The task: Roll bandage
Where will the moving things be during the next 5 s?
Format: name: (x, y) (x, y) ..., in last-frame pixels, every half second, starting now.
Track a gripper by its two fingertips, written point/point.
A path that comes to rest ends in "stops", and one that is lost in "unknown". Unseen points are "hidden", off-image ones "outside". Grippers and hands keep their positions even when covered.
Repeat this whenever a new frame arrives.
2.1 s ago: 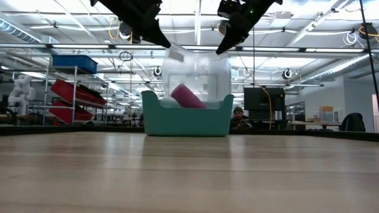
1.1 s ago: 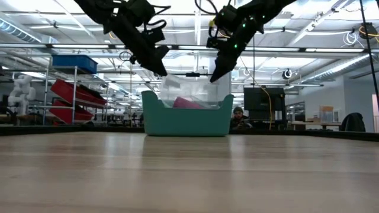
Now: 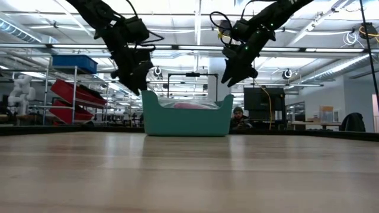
teal plastic basket: (187, 116) (185, 116) (188, 112) (191, 108) (184, 98) (184, 82) stops
robot's left gripper: (139, 95)/(146, 95) (135, 99)/(143, 97) (140, 97)/(141, 97) (138, 97)/(138, 97) (134, 78)/(134, 77) (122, 41)/(122, 41) outside outside outside outside (119, 17)/(119, 16)
robot's right gripper: (222, 82)/(227, 86) (218, 101)/(224, 104) (227, 108)/(228, 108) (229, 97)/(229, 97) (234, 96)/(237, 98) (229, 65)/(235, 70) outside outside outside (309, 10)/(309, 10) (299, 24)/(299, 24)

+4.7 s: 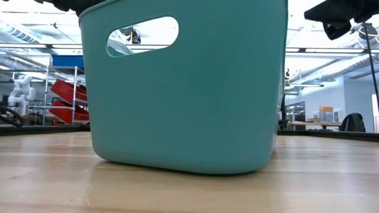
robot's left gripper: outside (121, 25)/(121, 25) (117, 35)/(117, 35) (106, 45)/(105, 45) (102, 51)/(102, 51) (96, 48)/(96, 48) (92, 52)/(92, 52) (92, 53)/(92, 53) (93, 57)/(93, 57) stops
robot's right gripper: (306, 13)/(306, 13) (292, 20)/(292, 20) (288, 41)/(288, 41) (297, 46)/(297, 46) (300, 54)/(300, 54) (300, 53)/(300, 53) (300, 54)/(300, 54) (301, 48)/(301, 48) (296, 60)/(296, 60) stops

